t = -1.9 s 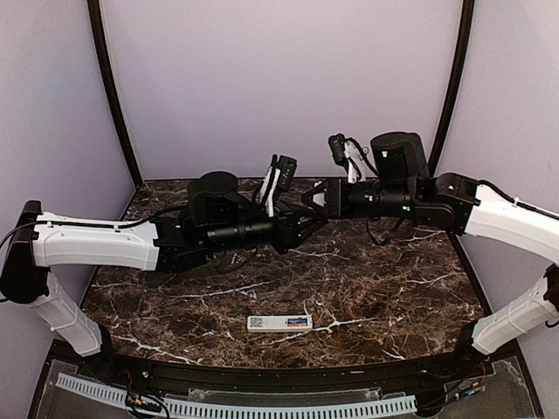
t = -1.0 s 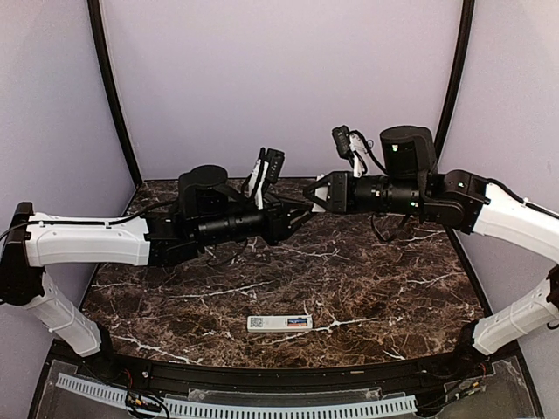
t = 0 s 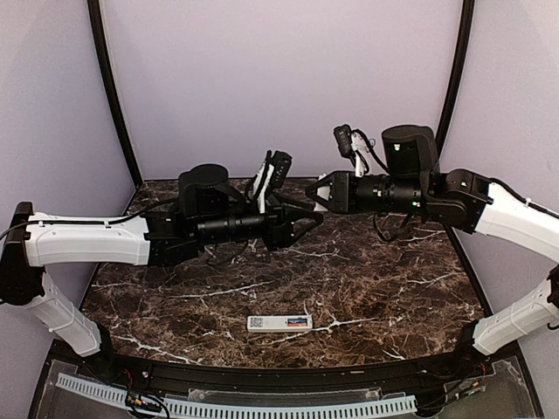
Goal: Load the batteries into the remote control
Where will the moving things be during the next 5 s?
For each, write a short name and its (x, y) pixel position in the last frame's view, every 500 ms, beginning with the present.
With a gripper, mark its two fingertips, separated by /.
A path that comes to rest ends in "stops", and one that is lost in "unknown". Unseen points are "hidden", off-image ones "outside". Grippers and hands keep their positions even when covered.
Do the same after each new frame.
white battery cover: (322, 193) (321, 193) (318, 188) (300, 168) (303, 172) (302, 186) (311, 249) (310, 251) (309, 252) (307, 249) (303, 229)
robot's left gripper: (312, 209)/(322, 219) (319, 208)/(321, 211) (318, 205)/(318, 206) (302, 186)/(302, 186) (304, 189)/(304, 189) (300, 191)/(309, 207) (294, 201)/(300, 222) (300, 240)/(301, 254) (295, 235)/(297, 246) (299, 245)/(299, 246) (297, 227)/(297, 228)
robot's right gripper: (307, 191)/(313, 191) (305, 192)/(311, 192) (297, 188)/(312, 185) (316, 169)/(318, 167) (301, 179)/(301, 179) (303, 190)/(303, 190) (314, 252)/(314, 252) (310, 256)/(310, 256) (309, 257)/(309, 257) (306, 259)/(306, 259) (312, 249)/(315, 223)

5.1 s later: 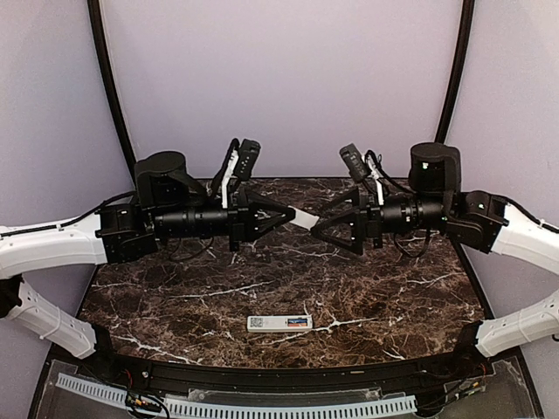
white battery cover: (301, 218) (297, 192) (295, 190) (294, 189) (305, 241) (316, 294) (314, 310) (310, 318) stops
robot's left gripper: (294, 213)/(294, 213) (287, 186)/(287, 187) (286, 183)/(286, 184) (283, 181)/(289, 198) (257, 232)/(265, 264) (262, 297)/(259, 330) (264, 308)/(260, 340) (267, 309)/(263, 340) (301, 306)/(299, 330) (306, 311)/(305, 329) (309, 313)/(309, 322)
robot's right gripper: (312, 233)/(318, 213) (312, 194)/(312, 191) (306, 195)/(305, 194) (305, 194)/(305, 194) (332, 255)/(332, 255) (325, 302)/(326, 302) (318, 313)/(318, 313) (316, 320)/(316, 320) stops

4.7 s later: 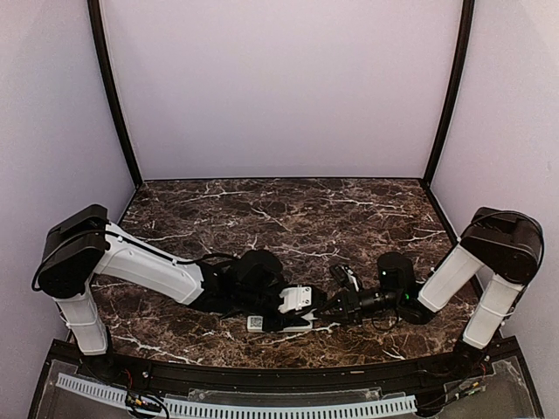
robot's left gripper: (308, 311)/(308, 324) (309, 314)/(309, 323) (308, 319)/(308, 328) (308, 316)/(308, 324) (307, 316)/(307, 325) (303, 311)/(302, 336) (283, 309)/(281, 335) (272, 317)/(270, 339) (272, 319)/(271, 337) (275, 319)/(274, 338) (300, 311)/(299, 331)

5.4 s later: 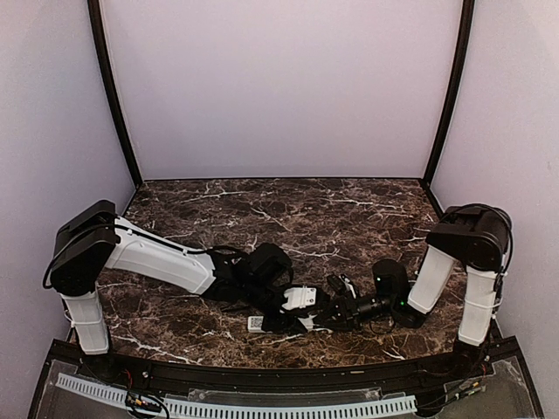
robot's left gripper: (307, 318)/(305, 332) (306, 321)/(305, 331) (305, 323)/(304, 330) (305, 323)/(304, 331) (305, 321)/(304, 333) (304, 304)/(302, 326) (254, 311)/(252, 335) (251, 313)/(250, 336) stops
robot's right gripper: (315, 321)/(316, 324) (315, 322)/(316, 325) (316, 321)/(321, 325) (318, 320)/(324, 324) (319, 320)/(327, 324) (322, 307)/(328, 309) (339, 314)/(339, 314) (330, 322)/(331, 322) (323, 323)/(324, 323) (321, 323)/(321, 323) (318, 323)/(319, 323)

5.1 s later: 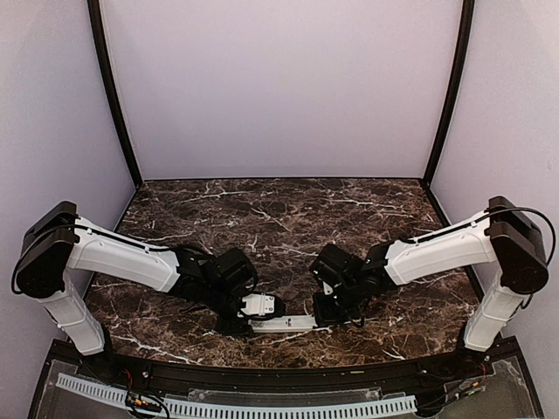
white battery cover: (303, 321) (301, 321) (300, 321) (300, 321) (300, 321) (300, 321) (302, 321) (320, 321) (327, 321) stops
robot's left gripper: (254, 317)/(253, 336) (254, 317)/(253, 337) (255, 317)/(254, 337) (255, 317)/(254, 337) (263, 309)/(262, 327) (264, 309)/(263, 325) (262, 309)/(261, 325) (268, 307)/(267, 323) (272, 302)/(271, 319) (267, 295)/(268, 320) (245, 275)/(255, 302)
robot's right gripper: (318, 323)/(318, 323) (316, 323)/(316, 322) (314, 323)/(314, 323) (321, 321)/(321, 321) (317, 308)/(317, 308) (290, 318)/(290, 318) (289, 321)/(289, 321) (287, 321)/(288, 321) (280, 301)/(281, 301) (317, 289)/(331, 265) (329, 333)/(323, 308)

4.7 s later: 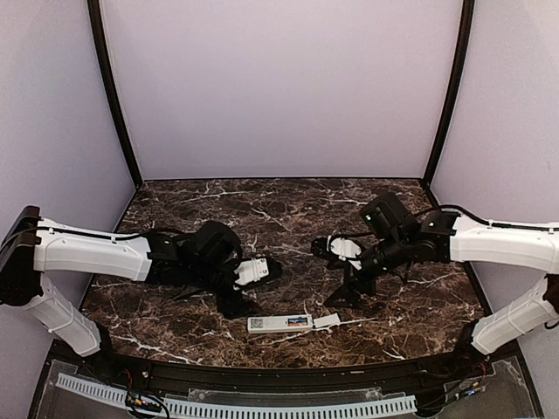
white battery cover: (327, 321) (327, 321) (326, 321) (329, 328) (336, 344) hidden hidden hidden (338, 352) hidden hidden
robot's left gripper: (256, 284)/(261, 312) (244, 273)/(254, 300) (242, 269)/(253, 296) (243, 269)/(253, 296) (243, 270)/(253, 297) (244, 271)/(253, 298) (244, 271)/(253, 298) (256, 286)/(258, 315) (307, 353)/(299, 373) (317, 354)/(311, 375) (310, 353)/(305, 378)
robot's right gripper: (325, 305)/(328, 270) (329, 336)/(324, 314) (324, 325)/(323, 315) (327, 333)/(325, 326) (334, 344)/(333, 340) (331, 354)/(327, 339) (323, 366)/(321, 358) (317, 317)/(324, 309) (347, 339)/(357, 336) (332, 352)/(338, 351) (327, 359)/(333, 358)

